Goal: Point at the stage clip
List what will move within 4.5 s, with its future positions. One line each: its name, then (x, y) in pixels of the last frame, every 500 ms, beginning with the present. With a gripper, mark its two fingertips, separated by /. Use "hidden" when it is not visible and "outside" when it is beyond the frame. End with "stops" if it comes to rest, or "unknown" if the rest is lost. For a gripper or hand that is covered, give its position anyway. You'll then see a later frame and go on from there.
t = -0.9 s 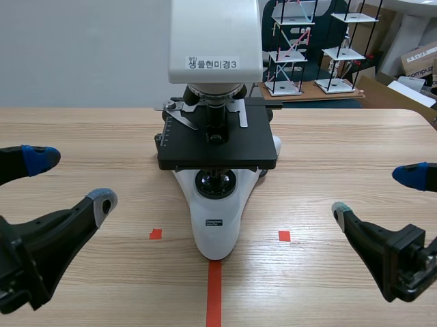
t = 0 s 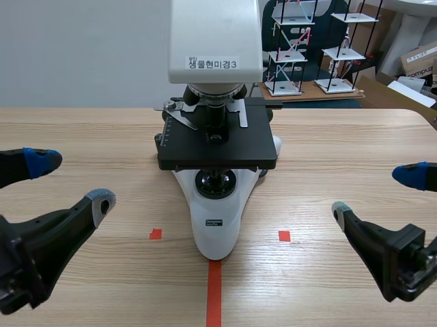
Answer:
robot's left gripper: (58, 162)/(99, 189) (75, 146)/(75, 146) (66, 98)/(66, 98) (117, 96)/(117, 96) (144, 98)/(144, 98) (153, 98)/(153, 98) stops

